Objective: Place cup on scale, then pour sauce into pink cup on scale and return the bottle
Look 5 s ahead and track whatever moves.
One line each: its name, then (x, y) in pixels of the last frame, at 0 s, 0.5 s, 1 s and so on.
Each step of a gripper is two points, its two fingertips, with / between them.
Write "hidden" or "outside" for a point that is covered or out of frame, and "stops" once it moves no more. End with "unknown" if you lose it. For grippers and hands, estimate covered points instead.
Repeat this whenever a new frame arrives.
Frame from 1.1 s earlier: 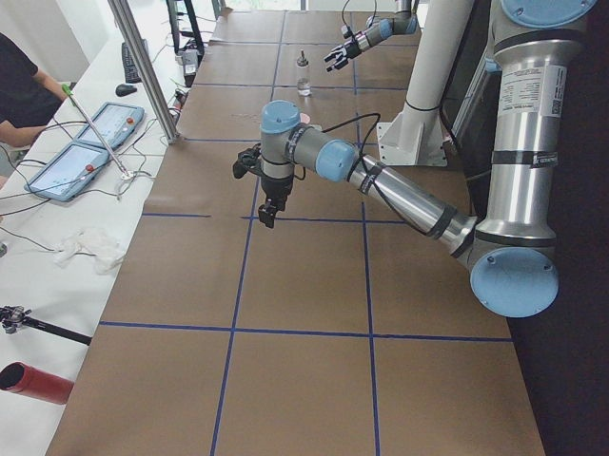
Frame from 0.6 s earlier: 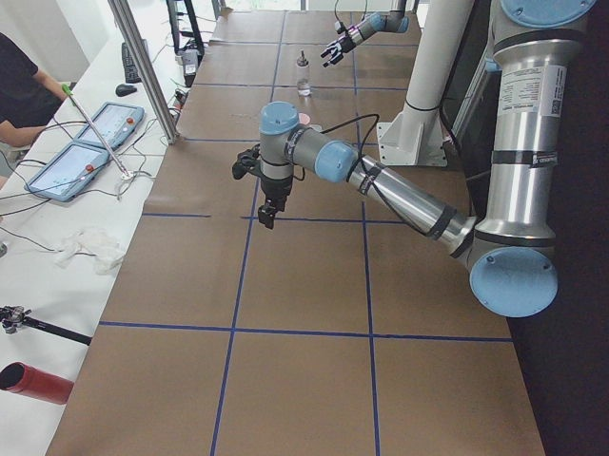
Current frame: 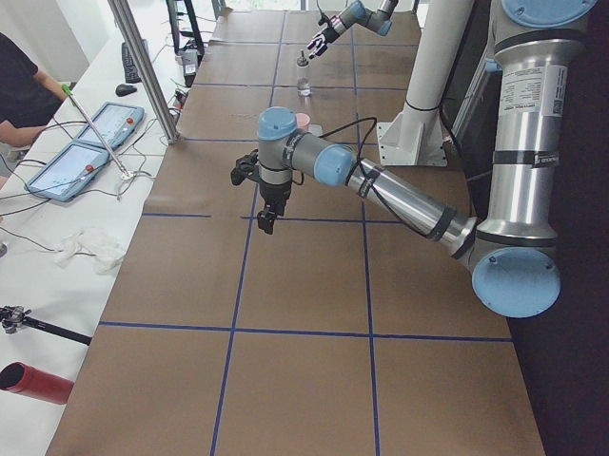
robot's left gripper: (269, 234)/(279, 217) (249, 266)/(261, 246) (241, 301)/(255, 279) (241, 318)/(256, 286) (243, 325)/(256, 291) (243, 335)/(256, 301) (255, 342)/(266, 307) (255, 343)/(266, 308) (265, 349)/(273, 313) (267, 350)/(275, 314) (272, 353)/(278, 316)
robot's right gripper: (310, 59)/(309, 50) (289, 47)/(288, 38) (290, 23)/(287, 16) (296, 17)/(292, 12) (299, 9)/(294, 3) (301, 5)/outside (311, 3)/outside (315, 4)/outside stops

